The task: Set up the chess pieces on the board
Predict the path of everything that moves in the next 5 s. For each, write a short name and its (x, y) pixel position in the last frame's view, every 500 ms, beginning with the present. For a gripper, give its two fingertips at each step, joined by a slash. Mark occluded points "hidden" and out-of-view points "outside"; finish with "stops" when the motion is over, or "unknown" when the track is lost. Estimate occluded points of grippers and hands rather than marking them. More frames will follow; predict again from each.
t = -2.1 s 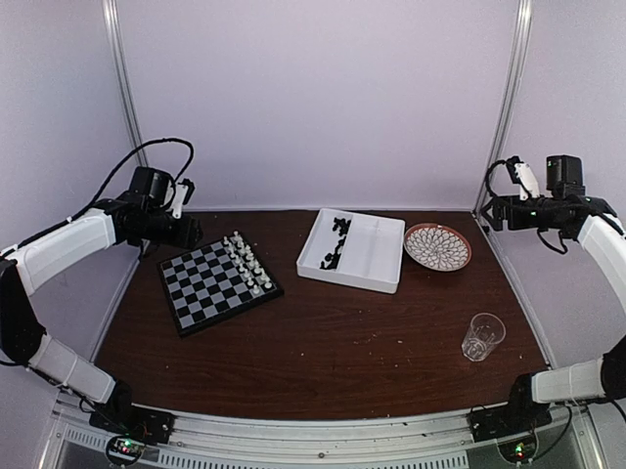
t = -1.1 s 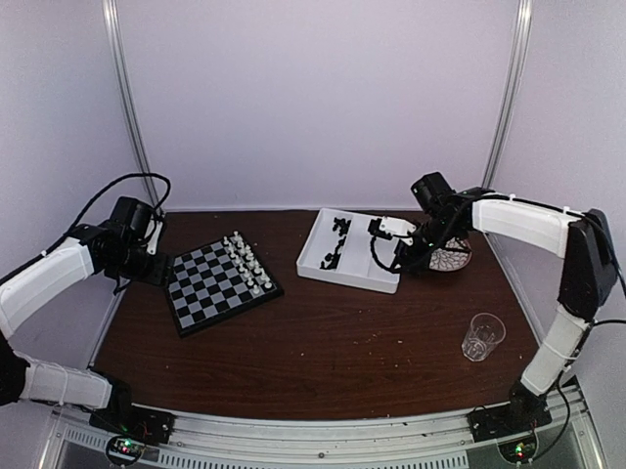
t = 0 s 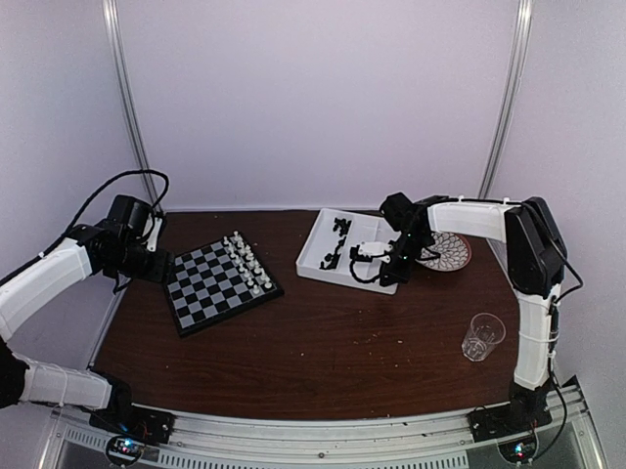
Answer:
white divided tray: (351, 250) (361, 269) (389, 296) (407, 298) stops
patterned plate with orange rim: (437, 247) (444, 248) (463, 250) (471, 249) stops
chessboard with white pieces: (219, 284) (219, 284) (219, 284) (219, 284) (219, 284) (222, 289) (225, 295) (228, 301) stops
black chess pawn: (342, 241) (341, 257) (349, 280) (379, 292) (379, 301) stops
black chess pawn: (338, 247) (336, 262) (346, 289) (369, 295) (369, 301) stops
robot's left gripper: (149, 266)/(174, 271) (153, 269)/(178, 273) (160, 271)/(184, 275) (160, 264)/(185, 264) (181, 230)/(185, 230) (186, 239)/(187, 239) (195, 246)/(195, 246) (205, 258)/(205, 258) (195, 298)/(195, 298) (176, 262)/(176, 262) (178, 270)/(178, 270)
robot's right gripper: (382, 285)/(383, 282) (399, 304)/(399, 303) (439, 336)/(439, 336) (456, 336)/(455, 325) (456, 324)/(459, 305) (456, 326)/(460, 307) (452, 325)/(456, 308) (447, 322)/(451, 305) stops

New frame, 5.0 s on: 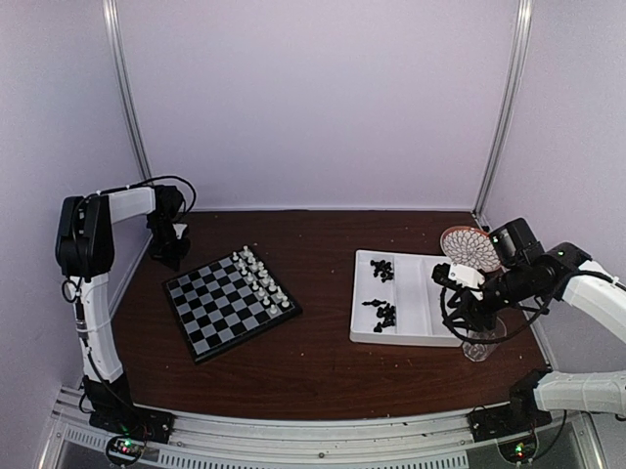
chessboard with white pieces: (230, 304) (230, 304) (230, 304) (232, 306) (262, 336) (275, 348) (274, 350) (268, 343) (264, 336) stops
robot's left gripper: (178, 270)/(178, 270) (183, 290)/(183, 290) (175, 263)/(175, 263) (183, 276)/(183, 276) (204, 329)/(204, 329) (207, 356)/(207, 356) (200, 363)/(200, 363) (200, 368)/(200, 368) (198, 366)/(198, 366) (235, 230)/(252, 236) (267, 245)/(280, 252)
robot's right gripper: (444, 324)/(448, 306) (444, 324)/(448, 306) (444, 325)/(448, 307) (443, 324)/(447, 307) (442, 326)/(446, 309) (425, 342)/(425, 331) (360, 362)/(360, 362) (337, 351)/(337, 351) (331, 338)/(331, 338) (361, 286)/(362, 276) (379, 298)/(381, 290)

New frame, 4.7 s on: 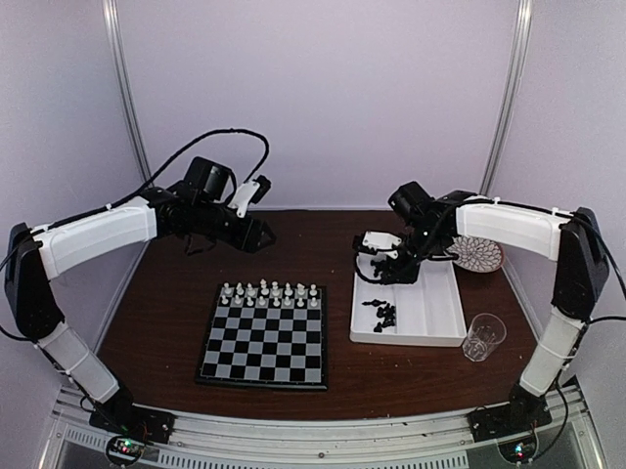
black chess pawn: (379, 303) (379, 303) (379, 303) (378, 303) (367, 286) (366, 281) (372, 284) (379, 291) (382, 296) stops
black chess pawn: (369, 303) (369, 303) (369, 302) (367, 302) (361, 290) (362, 287) (367, 289) hidden hidden hidden hidden
robot's left gripper: (260, 233)/(275, 240) (272, 243)/(284, 250) (274, 243)/(286, 250) (276, 244)/(286, 250) (280, 245)/(290, 250) (317, 276)/(327, 280) (357, 293)/(367, 294) (372, 296)/(379, 291) (380, 299)/(384, 294) stops
robot's right gripper: (382, 284)/(384, 275) (376, 304)/(378, 296) (378, 307)/(381, 300) (379, 309)/(381, 303) (381, 302)/(382, 300) (388, 286)/(389, 284) (390, 292)/(390, 290) (384, 304)/(384, 301) (385, 303)/(385, 300) (386, 303)/(386, 300) (389, 299)/(390, 289)

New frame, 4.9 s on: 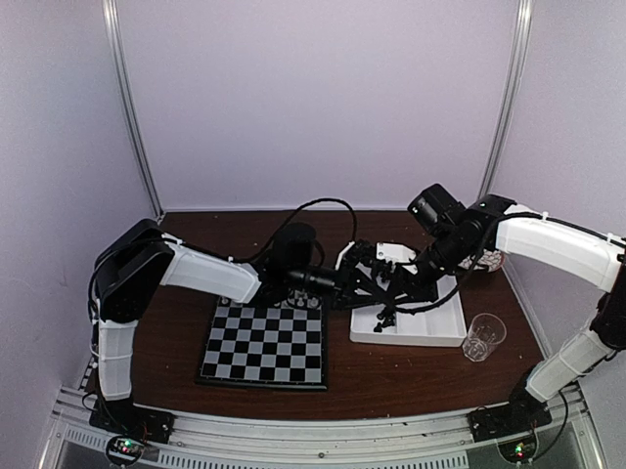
black chess pawn: (383, 298) (385, 285) (385, 279) (385, 272) (385, 267) (385, 265) (383, 265) (384, 267) (372, 275) hidden hidden
robot's left gripper: (385, 300)/(386, 298) (381, 289)/(382, 286) (382, 278)/(383, 276) (383, 274)/(384, 271) (382, 271)/(383, 268) (381, 268)/(382, 266) (381, 269)/(382, 266) (381, 270)/(382, 267) (338, 277)/(344, 268) (229, 203)/(243, 201) (193, 238)/(210, 240)
robot's right gripper: (387, 304)/(387, 297) (411, 257)/(413, 253) (396, 262)/(396, 266) (392, 261)/(391, 265) (388, 265)/(387, 269) (387, 266)/(386, 269) (386, 264)/(386, 266) (386, 266)/(386, 268) (381, 261)/(382, 260) (338, 318)/(338, 316) (310, 356)/(310, 353)

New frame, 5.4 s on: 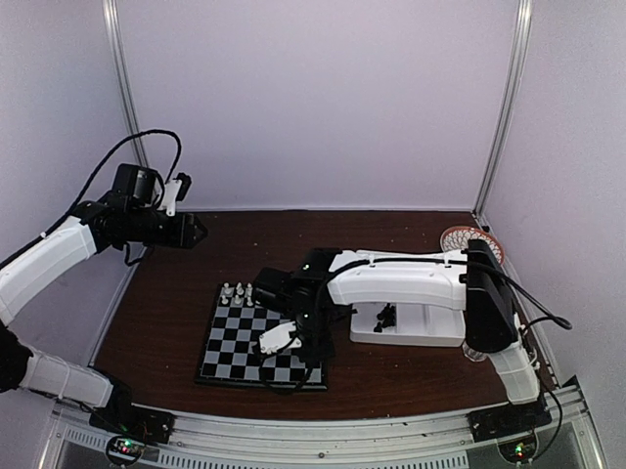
black chess pawn: hidden hidden hidden hidden (371, 296) (371, 296) (370, 296) (370, 295) (368, 287) (367, 275) (362, 273)
robot's left gripper: (190, 231)/(207, 233) (191, 232)/(207, 233) (191, 233)/(208, 234) (192, 233)/(209, 234) (192, 234)/(209, 235) (201, 236)/(216, 238) (203, 236)/(218, 238) (205, 236)/(219, 239) (218, 242)/(230, 243) (320, 268)/(330, 264) (352, 267)/(359, 259)
robot's right gripper: (312, 358)/(311, 355) (314, 358)/(313, 356) (315, 359)/(314, 356) (316, 362)/(314, 353) (312, 337)/(311, 322) (381, 288)/(383, 277) (376, 303)/(380, 291) (373, 301)/(375, 292) (376, 298)/(378, 293) (375, 274)/(375, 268) (368, 283)/(368, 278)

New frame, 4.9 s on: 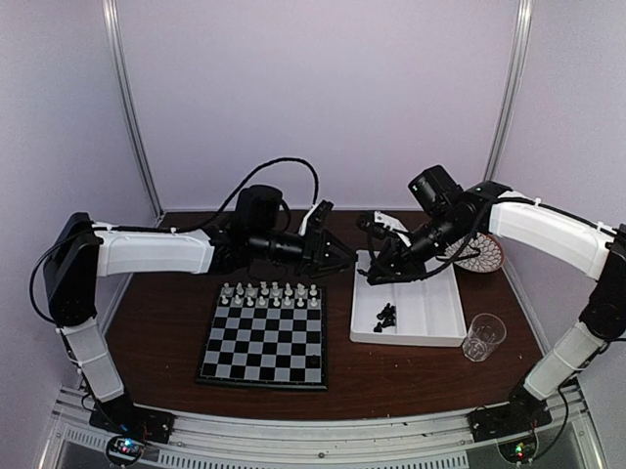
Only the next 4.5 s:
black chess pawn: (363, 273) (363, 274) (365, 274) (366, 274) (359, 275) (316, 283) (241, 327) hidden hidden hidden
robot's left gripper: (350, 267)/(357, 259) (361, 274)/(367, 267) (364, 271)/(366, 268) (364, 273)/(366, 270) (363, 274)/(364, 273) (307, 269)/(309, 270) (232, 329)/(235, 331) (229, 352)/(232, 354) (238, 361)/(240, 363) (238, 364)/(241, 366)
robot's right gripper: (369, 282)/(369, 277) (367, 283)/(367, 278) (367, 282)/(367, 277) (367, 283)/(366, 277) (366, 284)/(366, 276) (405, 281)/(406, 269) (411, 296)/(413, 284) stops

